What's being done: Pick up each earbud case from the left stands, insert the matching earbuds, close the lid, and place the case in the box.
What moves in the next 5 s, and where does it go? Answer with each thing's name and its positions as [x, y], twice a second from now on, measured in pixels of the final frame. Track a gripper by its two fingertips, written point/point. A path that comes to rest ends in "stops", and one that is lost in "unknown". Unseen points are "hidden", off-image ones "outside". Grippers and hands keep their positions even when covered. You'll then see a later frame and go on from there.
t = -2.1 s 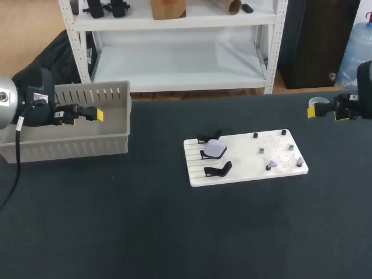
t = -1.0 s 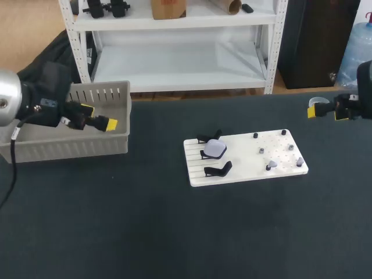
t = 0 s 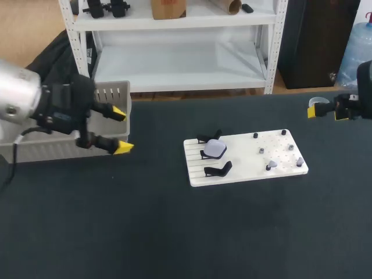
lavender earbud case: [214, 148] [214, 148] [214, 148] [214, 148] [214, 148] [214, 148] [214, 148] [214, 148] [215, 147] [213, 143] [209, 131]
robot's left gripper: [124, 119]/[129, 146] [162, 121]/[167, 151] [182, 123]/[185, 152] [187, 129]/[191, 156] [197, 137]/[201, 158] [205, 139]/[208, 155] [209, 143]/[212, 156] [212, 146]/[214, 156] [214, 148]/[215, 156] [214, 149]/[215, 155] [209, 133]/[209, 139]

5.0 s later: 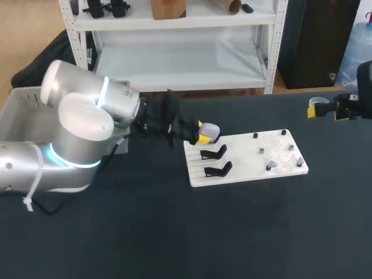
lavender earbud case: [209, 131] [219, 116] [232, 117] [235, 117] [234, 116] [226, 120] [208, 115] [198, 115] stops
robot's left gripper: [209, 133]/[209, 139] [219, 117]/[220, 124] [233, 117]/[233, 125] [235, 118]/[236, 126] [235, 119]/[235, 126] [230, 126]/[231, 133] [209, 117]/[210, 123] [200, 119]/[201, 125] stops
robot's right gripper: [311, 114]/[336, 116] [269, 126]/[295, 123] [247, 129]/[273, 124] [243, 125]/[270, 120] [245, 122]/[272, 117] [254, 120]/[281, 113] [284, 148]/[312, 138] [296, 158]/[326, 144] [301, 169]/[331, 151] [295, 169]/[321, 155] [297, 168]/[313, 159]

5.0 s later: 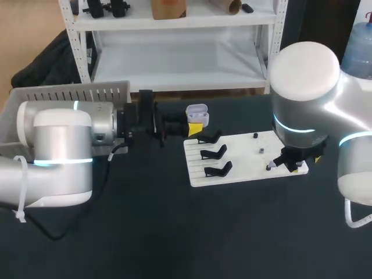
lavender earbud: [300, 161] [300, 161] [300, 161] [300, 161] [300, 161] [301, 153] [298, 145] [283, 140] [275, 136] [246, 124] hidden
robot's right gripper: [297, 168]/[313, 159] [296, 168]/[310, 161] [295, 166]/[310, 160] [296, 166]/[309, 161] [299, 165]/[308, 161] [301, 166]/[307, 164] [300, 150]/[306, 147] [281, 145]/[289, 142] [279, 143]/[286, 141] [238, 124]/[246, 124] [200, 106]/[207, 107]

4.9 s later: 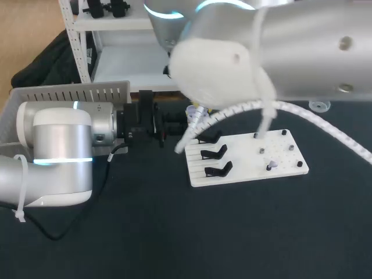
lavender earbud: hidden [196, 106] [197, 111] [198, 113] [198, 115] [199, 115] stops
robot's right gripper: [205, 108]/[212, 109] [196, 107]/[202, 108] [200, 111]/[206, 111] [202, 115]/[208, 115] [200, 114]/[206, 115] [200, 115]/[206, 116] [200, 116]/[207, 117] [189, 111]/[212, 114] [208, 119]/[234, 122] [242, 137]/[267, 142] [256, 150]/[278, 155]

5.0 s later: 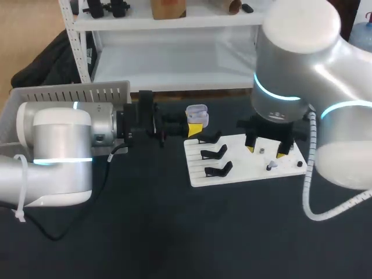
lavender earbud: [273, 164] [273, 164] [273, 164] [273, 164] [273, 164] [273, 164] [273, 164] [272, 162] [272, 159] [263, 149] [225, 116]
robot's right gripper: [256, 150]/[278, 155] [263, 159]/[284, 163] [264, 164]/[285, 167] [263, 166]/[283, 169] [264, 167]/[282, 168] [266, 166]/[282, 167] [268, 167]/[280, 168] [271, 168]/[277, 169] [271, 162]/[276, 162] [259, 151]/[266, 150] [221, 118]/[227, 116]

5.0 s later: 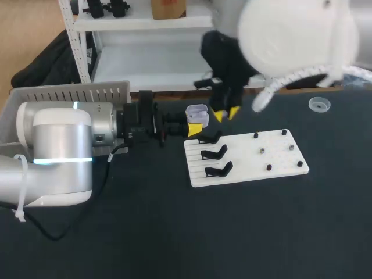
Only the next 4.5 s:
lavender earbud: [225, 116] [198, 107] [198, 108] [197, 109] [196, 113] [197, 115] [196, 115] [196, 116] stops
robot's right gripper: [221, 118]/[227, 116] [194, 107]/[199, 104] [193, 107]/[198, 104] [194, 109]/[198, 106] [194, 114]/[198, 111] [194, 115]/[199, 111] [194, 115]/[198, 112] [193, 117]/[197, 114] [192, 118]/[198, 113] [190, 116]/[199, 110]

